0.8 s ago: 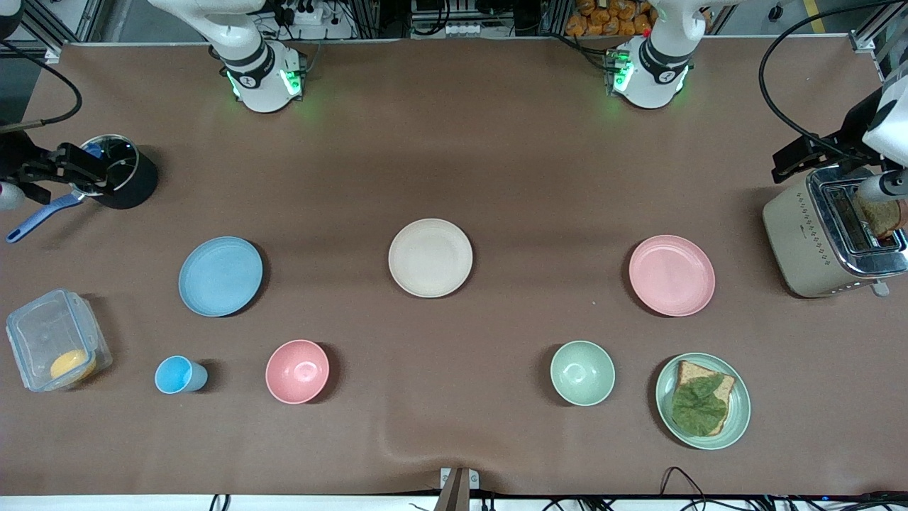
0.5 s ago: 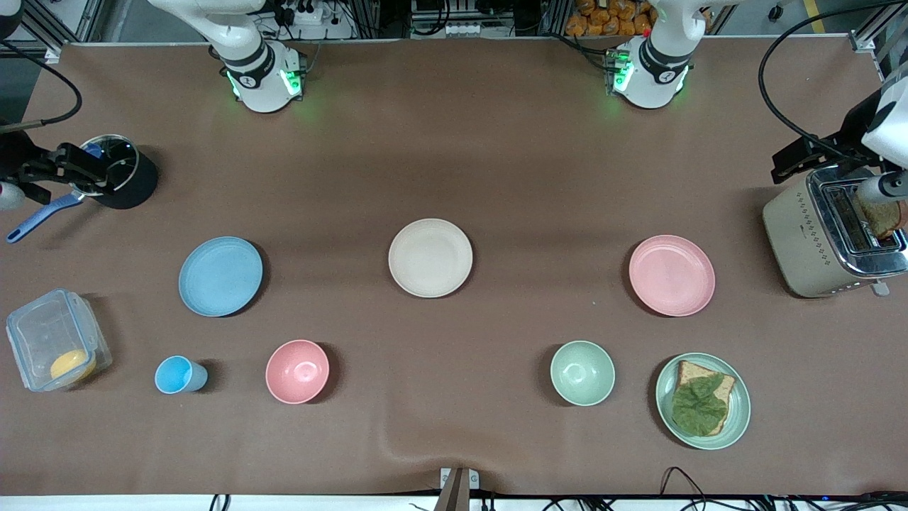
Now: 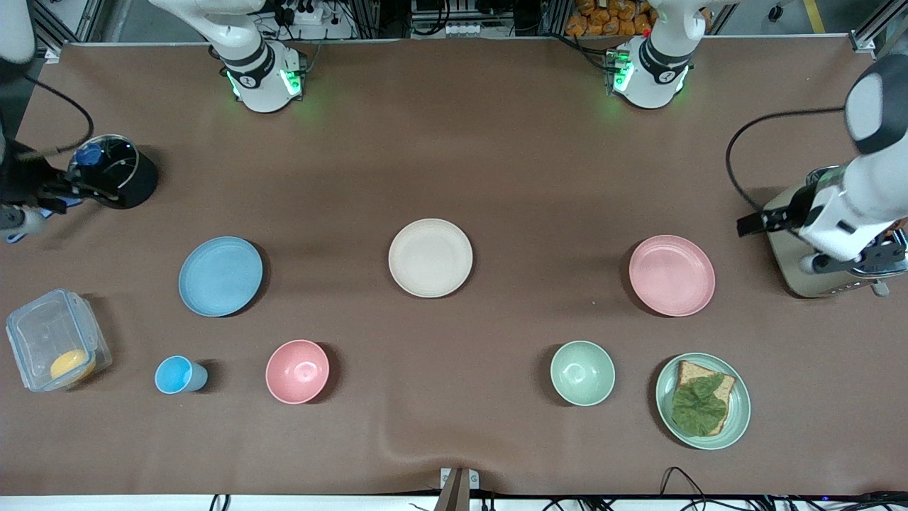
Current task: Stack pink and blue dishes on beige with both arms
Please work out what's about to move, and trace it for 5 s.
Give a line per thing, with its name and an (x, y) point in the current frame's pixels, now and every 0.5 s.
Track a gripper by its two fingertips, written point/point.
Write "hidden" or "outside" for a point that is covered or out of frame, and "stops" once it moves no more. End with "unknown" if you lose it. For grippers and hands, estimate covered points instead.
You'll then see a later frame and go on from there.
pink plate: (671, 275) (671, 275) (671, 275) (671, 275) (671, 274) (657, 267) (596, 253) (500, 240) (453, 249) (435, 252) (432, 254)
blue plate: (220, 275) (220, 275) (220, 275) (221, 275) (223, 275) (223, 275) (216, 267) (210, 251) (221, 242) (247, 239) (279, 238)
robot's left gripper: (742, 231)/(792, 222) (720, 252)/(759, 244) (700, 262)/(733, 255) (699, 264)/(721, 259) (701, 263)/(713, 260) (698, 262)/(700, 262) (653, 250)/(655, 250) (540, 227)/(542, 227) (488, 235)/(490, 234) (470, 239)/(471, 238) (468, 241)/(470, 241)
robot's right gripper: (68, 209)/(121, 202) (128, 269)/(168, 268) (162, 278)/(196, 279) (171, 276)/(200, 277) (187, 274)/(192, 274) (183, 272)/(186, 271) (173, 266)/(175, 266) (164, 247)/(166, 247) (180, 235)/(181, 235) (205, 230)/(207, 230) (234, 226)/(236, 227)

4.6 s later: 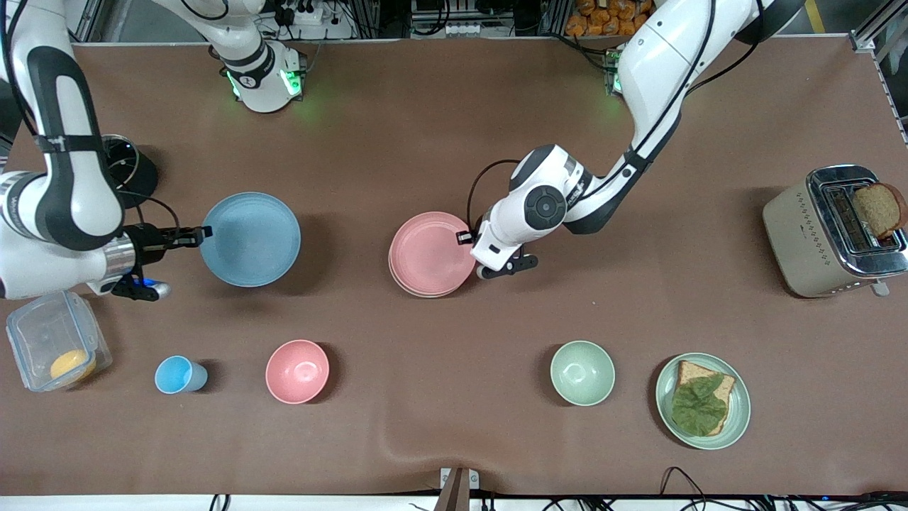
blue plate: (250, 238) (283, 238) (316, 237) (349, 240) (382, 245) (417, 246) (430, 249) stops
robot's left gripper: (469, 239)/(471, 239) (468, 242)/(470, 242) (464, 242)/(466, 242) (455, 245)/(472, 241) (498, 263)/(538, 254) (622, 224)/(673, 216) (703, 181)/(760, 175) (736, 173)/(795, 170) (742, 173)/(802, 171) (741, 171)/(801, 170) (741, 166)/(801, 164)
robot's right gripper: (209, 230)/(211, 230) (238, 226)/(240, 227) (266, 226)/(268, 226) (304, 220)/(306, 220) (345, 224)/(347, 225) (386, 226)/(388, 227) (396, 228)/(398, 229) (385, 224)/(403, 231) (271, 231)/(305, 238) (150, 213)/(199, 209) (73, 199)/(127, 192)

